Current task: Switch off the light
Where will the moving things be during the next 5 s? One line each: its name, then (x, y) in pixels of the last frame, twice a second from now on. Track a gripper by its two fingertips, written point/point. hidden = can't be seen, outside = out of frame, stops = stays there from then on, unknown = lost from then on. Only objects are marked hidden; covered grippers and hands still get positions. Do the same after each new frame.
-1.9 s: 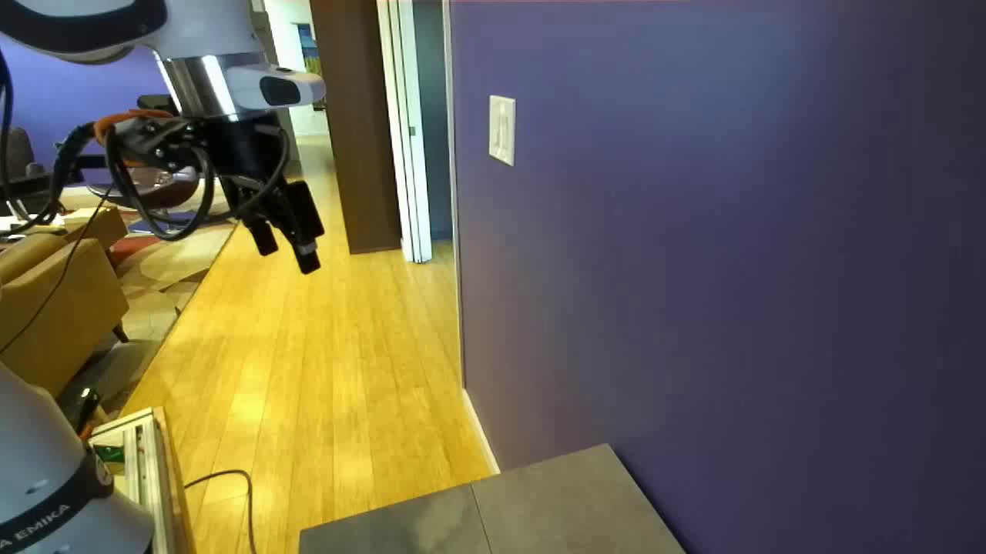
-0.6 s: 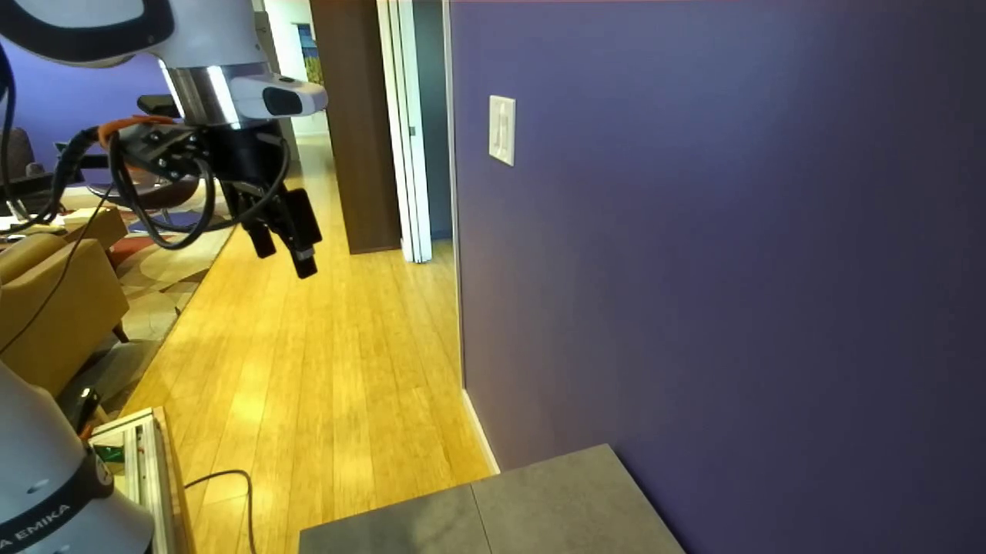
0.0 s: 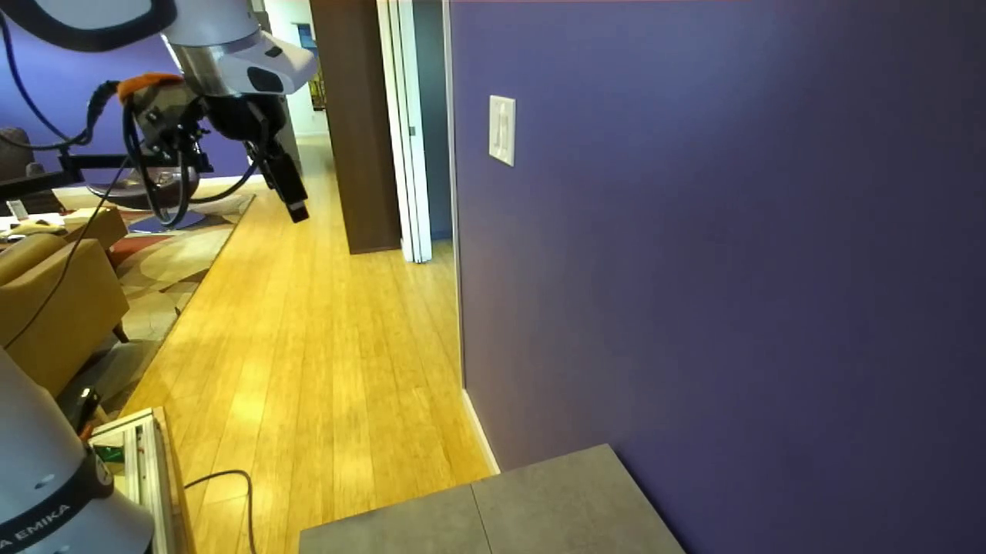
gripper: (303, 220)/(280, 189) (348, 179)/(333, 141) (382, 141)/(370, 102) (385, 141)/(374, 102) (403, 142)/(393, 106) (433, 120)/(429, 102) (455, 107)/(455, 106) (472, 109)/(472, 109) (471, 104)/(471, 103) (476, 106)/(476, 105) (480, 107)/(480, 107)

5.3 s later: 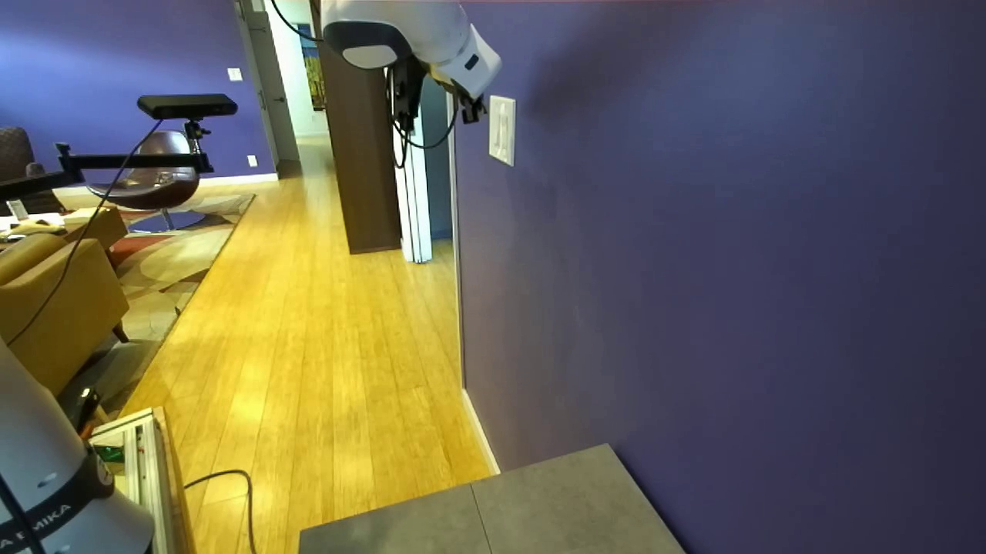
gripper: (483, 112)/(483, 111) (490, 119)/(490, 118) (495, 123)/(495, 123) (502, 122)/(502, 122) (503, 123)/(503, 122) (502, 122)/(503, 122) (502, 123)/(502, 122) (502, 125)/(502, 125) (502, 128)/(502, 127) stops

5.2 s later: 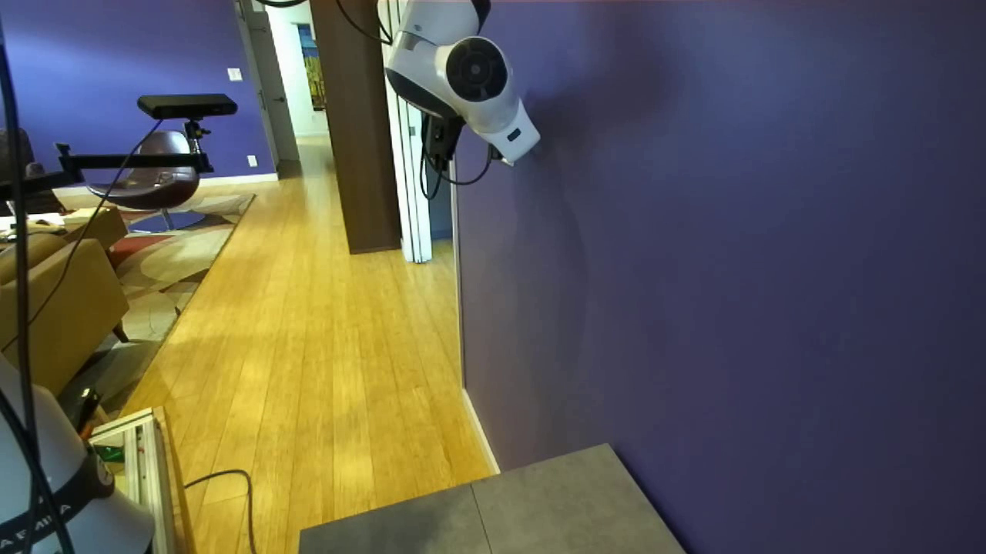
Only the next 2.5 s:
gripper: (502, 136)/(502, 136) (502, 135)/(502, 135) (498, 118)/(498, 118) (468, 150)/(467, 137) (451, 106)/(440, 84) (425, 31)/(408, 29)

